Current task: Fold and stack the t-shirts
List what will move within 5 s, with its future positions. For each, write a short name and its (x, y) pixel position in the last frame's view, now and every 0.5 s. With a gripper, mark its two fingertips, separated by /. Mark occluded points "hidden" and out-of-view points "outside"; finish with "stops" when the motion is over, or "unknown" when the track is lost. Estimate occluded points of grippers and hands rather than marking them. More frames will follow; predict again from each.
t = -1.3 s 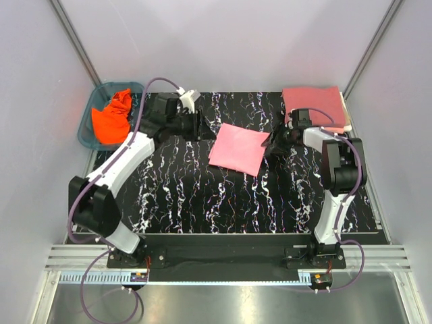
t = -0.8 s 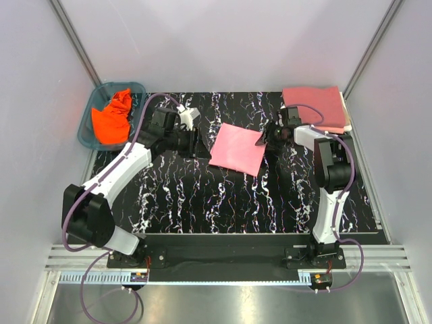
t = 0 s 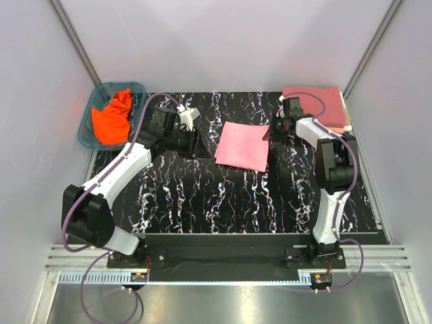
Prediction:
folded pink t-shirt: (244, 146) (265, 134) (287, 118) (301, 101) (307, 103) (310, 104) (313, 103) stops
robot's right gripper: (264, 139)/(264, 139) (276, 118)/(276, 118) (291, 99)/(291, 99) (309, 83)/(309, 83) (332, 89)/(332, 89) (323, 85)/(323, 85) (325, 80)/(325, 80) (333, 91)/(344, 90) (331, 83)/(341, 85) (333, 104)/(342, 110) (334, 112)/(341, 118)

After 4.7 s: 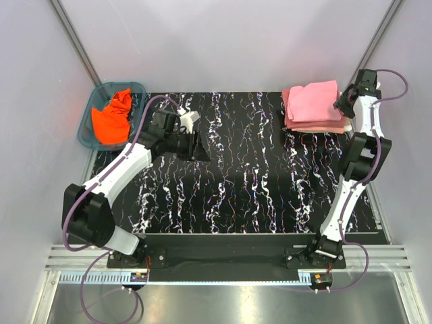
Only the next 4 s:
robot's left gripper: (204, 159)/(210, 160) (204, 159)/(210, 160) (204, 159)/(210, 160) (204, 159)/(210, 160) (204, 159)/(210, 160) (204, 159)/(210, 160) (200, 153)/(207, 154) (176, 131)/(194, 138) (172, 139)/(190, 145)
robot's right gripper: (336, 107)/(344, 113) (334, 114)/(339, 120) (342, 114)/(342, 114) (345, 118)/(345, 118) (345, 122)/(345, 122) (344, 123)/(346, 125) (342, 113)/(352, 126) (291, 129)/(309, 142) (291, 134)/(309, 145)

